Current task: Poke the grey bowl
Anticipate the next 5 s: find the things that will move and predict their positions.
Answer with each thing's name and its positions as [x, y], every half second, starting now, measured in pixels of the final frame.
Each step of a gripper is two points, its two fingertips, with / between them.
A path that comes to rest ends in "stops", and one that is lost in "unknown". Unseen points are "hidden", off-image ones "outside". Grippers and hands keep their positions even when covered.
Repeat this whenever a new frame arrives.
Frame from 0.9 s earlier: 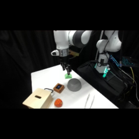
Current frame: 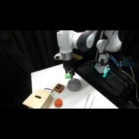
gripper: [67, 73]/[72, 78] [71, 75]/[76, 81] [74, 75]/[79, 80] [77, 75]/[80, 80] [79, 78]/[79, 78] [78, 79]/[78, 79] [78, 80]/[78, 80] [78, 82]/[78, 82] [78, 83]/[78, 83] [77, 83]/[77, 83] [77, 81]/[77, 82]

